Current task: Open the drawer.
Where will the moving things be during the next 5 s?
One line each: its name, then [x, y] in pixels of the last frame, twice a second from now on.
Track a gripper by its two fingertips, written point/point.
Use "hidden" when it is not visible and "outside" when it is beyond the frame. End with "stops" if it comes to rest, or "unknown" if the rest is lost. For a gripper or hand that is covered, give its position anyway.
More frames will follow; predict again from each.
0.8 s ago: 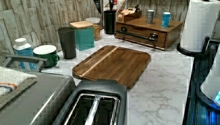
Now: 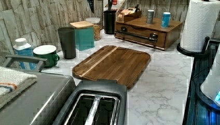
wooden drawer with black handle: [140, 35] [140, 35] [140, 35] [140, 35] [140, 35] [140, 35] [140, 35] [140, 35] [140, 35] [138, 36] [135, 39]
robot gripper: [93, 13]/[109, 10] [105, 16]/[119, 12] [116, 19]/[129, 15] [124, 26]/[135, 21] [124, 33]/[135, 26] [126, 40]/[135, 33] [127, 45]/[136, 37] [126, 46]/[135, 38] [126, 46]/[135, 38] [124, 48]/[133, 40] [117, 52]/[127, 44]

